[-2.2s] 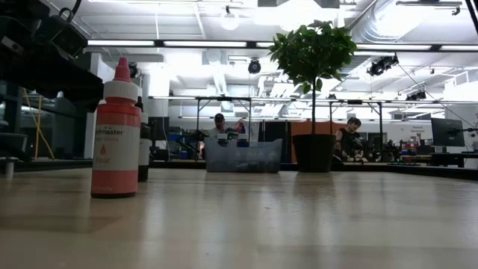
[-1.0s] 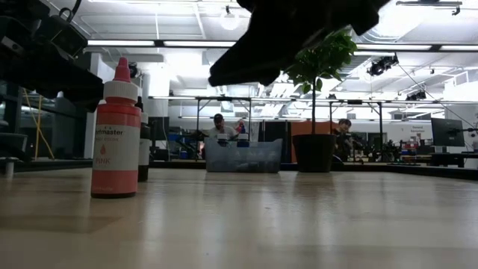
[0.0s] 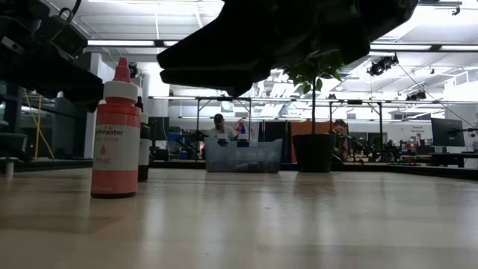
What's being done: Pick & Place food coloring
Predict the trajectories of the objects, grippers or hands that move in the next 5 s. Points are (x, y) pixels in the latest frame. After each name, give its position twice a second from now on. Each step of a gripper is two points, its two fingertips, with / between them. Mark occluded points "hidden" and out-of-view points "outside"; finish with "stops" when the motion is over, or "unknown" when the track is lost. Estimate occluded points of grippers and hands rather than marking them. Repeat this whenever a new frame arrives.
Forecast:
pink food coloring bottle: (116, 132) (116, 132) (116, 132) (116, 132) (116, 132) (115, 132) (114, 124) (121, 78) (174, 17) (213, 44) (219, 78)
robot's right gripper: (162, 61)/(163, 75) (140, 69)/(146, 83) (128, 82)/(137, 95) (124, 91)/(134, 103) (111, 91)/(122, 105) (111, 88)/(119, 101) (113, 91)/(117, 98) (119, 44)/(124, 54) outside/(179, 1) (212, 28)/(219, 30) (209, 63)/(217, 64)

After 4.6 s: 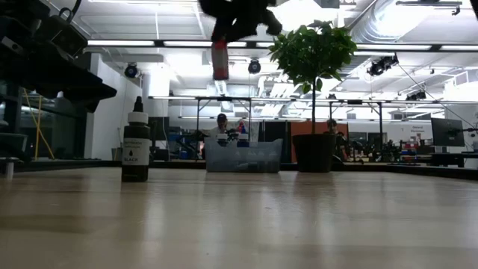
pink food coloring bottle: (220, 54) (219, 84) (219, 110) (222, 119) (222, 127) (221, 133) (220, 140) (218, 143) stops
robot's right gripper: (213, 40)/(221, 42) (209, 67)/(217, 68) (215, 98)/(223, 99) (217, 105)/(224, 107) (220, 112)/(227, 114) (216, 123)/(223, 125) (216, 131)/(223, 133) (210, 137)/(220, 139) (205, 136)/(216, 138) (206, 136)/(217, 138) (203, 130)/(216, 132)

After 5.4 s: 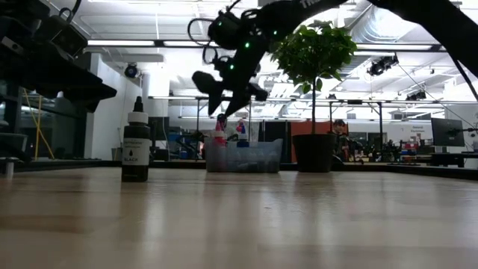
robot's right gripper: (209, 114)/(224, 116) (200, 57)/(213, 63) outside/(207, 9) (183, 5)/(187, 22) (164, 43)/(172, 62) (143, 90)/(158, 101) (150, 106)/(164, 114) (144, 96)/(158, 105) (139, 109)/(154, 117) (126, 111)/(142, 119) (127, 117)/(142, 125)

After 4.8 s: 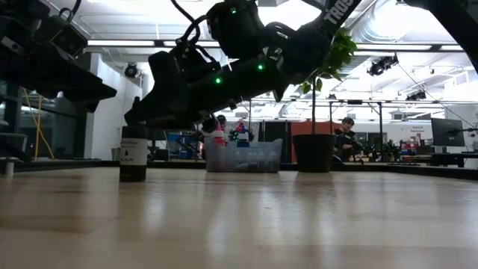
black food coloring bottle: (134, 142) (134, 142) (133, 142) (133, 142) (135, 142) (148, 126) (169, 99) (189, 72) (214, 87) (233, 105) (237, 119)
robot's right gripper: (127, 116)/(143, 124) (128, 118)/(141, 124) (130, 119)/(138, 122) (131, 119)/(138, 122) (134, 120)/(141, 123) (149, 107)/(156, 109) (154, 40)/(161, 43) (182, 47)/(190, 50) (210, 73)/(217, 74) (229, 90)/(236, 91) (234, 106)/(241, 107)

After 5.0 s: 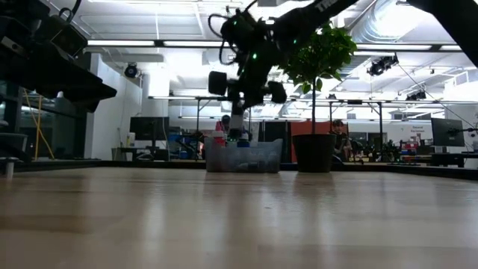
black food coloring bottle: (237, 119) (234, 129) (231, 139) (229, 145) stops
robot's right gripper: (234, 106)/(241, 107) (232, 120)/(239, 120) (227, 132)/(233, 133) (224, 133)/(235, 134) (223, 128)/(235, 129) (223, 96)/(235, 97) (204, 30)/(205, 31) (252, 17)/(252, 17) (323, 23)/(323, 23) (368, 23)/(368, 23) (372, 36)/(372, 36)

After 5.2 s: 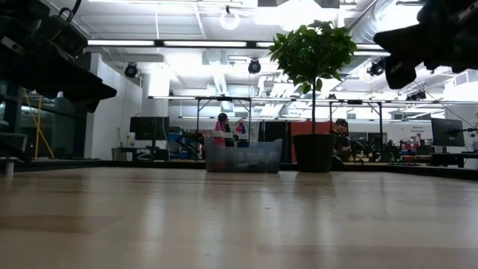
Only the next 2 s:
robot's right gripper: (372, 39)/(372, 39) (387, 71)/(387, 71) (377, 97)/(377, 97) stops

